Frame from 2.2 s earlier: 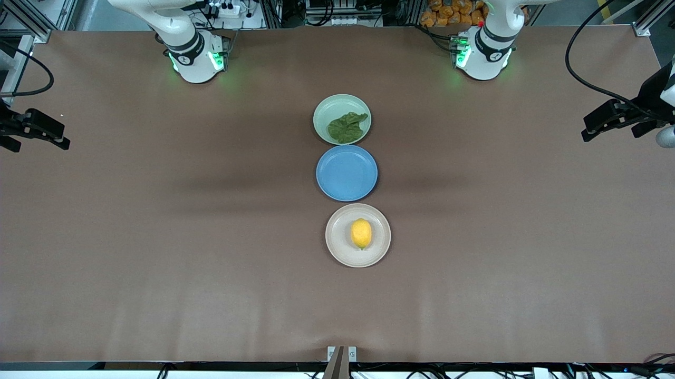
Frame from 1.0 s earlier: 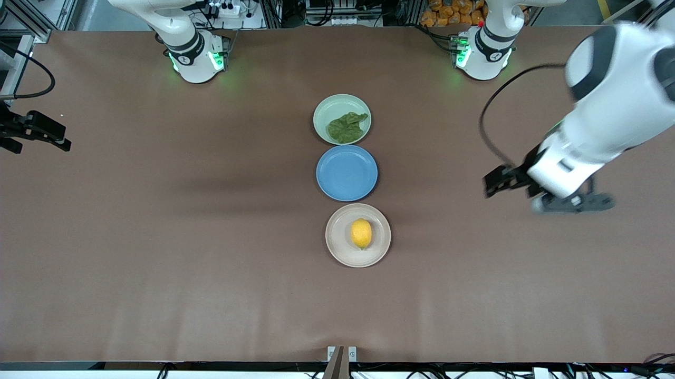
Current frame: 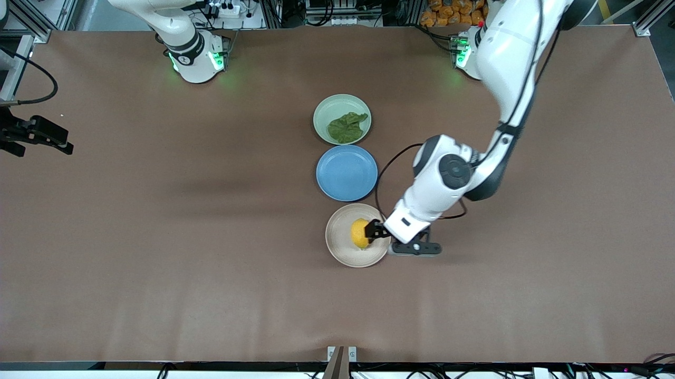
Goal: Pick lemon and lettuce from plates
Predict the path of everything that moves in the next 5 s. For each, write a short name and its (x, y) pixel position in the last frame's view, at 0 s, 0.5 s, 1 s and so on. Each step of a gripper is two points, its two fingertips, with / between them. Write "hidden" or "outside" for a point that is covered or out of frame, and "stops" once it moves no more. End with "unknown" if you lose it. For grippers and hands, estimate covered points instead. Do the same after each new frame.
yellow lemon: (361, 234) (361, 234) (361, 234) (361, 234) (369, 233) (463, 229) (486, 233) (491, 235) stops
robot's left gripper: (371, 240)/(401, 241) (351, 233)/(379, 235) (350, 233)/(378, 235) (349, 231)/(372, 232) (358, 235)/(378, 235) (443, 224)/(467, 223) (497, 231)/(518, 230) (480, 234)/(500, 234) (482, 239)/(510, 238) (510, 237)/(542, 235) (553, 219)/(590, 216)
robot's right gripper: (25, 152)/(70, 150) (26, 153)/(70, 152) (49, 156)/(89, 155) (101, 163)/(140, 162) (164, 168)/(203, 167) (237, 146)/(274, 144) (294, 132)/(327, 130) (320, 115)/(350, 115) (331, 113)/(358, 113) (335, 117)/(361, 118) (338, 116)/(363, 116)

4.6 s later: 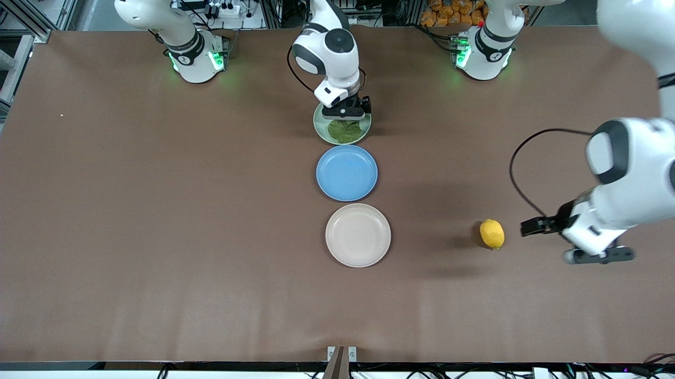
green lettuce leaf: (346, 127) (346, 127) (346, 127) (348, 129) (347, 130) (337, 134) (314, 149) (271, 173) (221, 193) (179, 206) (170, 204)
robot's left gripper: (523, 233)/(556, 231) (569, 211)/(607, 208) (609, 183)/(653, 178) (622, 171)/(667, 164) (624, 152)/(669, 146) (610, 137)/(657, 133) (610, 138)/(655, 133) (585, 137)/(630, 135) (580, 136)/(626, 134) stops
robot's right gripper: (336, 117)/(361, 118) (339, 115)/(364, 116) (342, 119)/(366, 120) (350, 122)/(360, 123) (350, 124)/(352, 125) (343, 124)/(344, 124) (319, 140)/(320, 140) (276, 160)/(277, 160) (227, 180)/(228, 180) (180, 192)/(181, 192) (172, 196)/(173, 196)

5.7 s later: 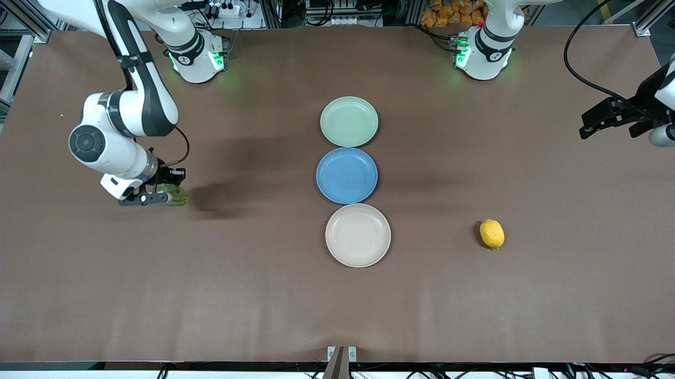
robot's right gripper: (175, 183)/(177, 183) (166, 176)/(167, 176) (167, 177)/(168, 177) (169, 181)/(170, 180) (160, 183)/(176, 181) (144, 181)/(172, 178) (123, 175)/(153, 173) (94, 167)/(127, 165) (58, 153)/(96, 150) (47, 148)/(88, 147) (49, 135)/(91, 136)

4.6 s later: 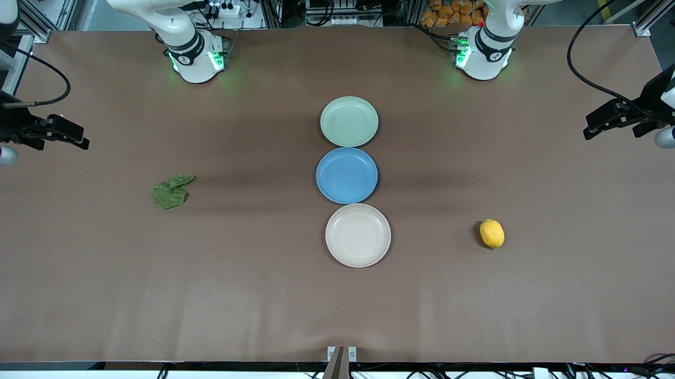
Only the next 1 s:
robot's right gripper: (45, 145)/(86, 145) (46, 132)/(89, 134) (24, 123)/(68, 128)

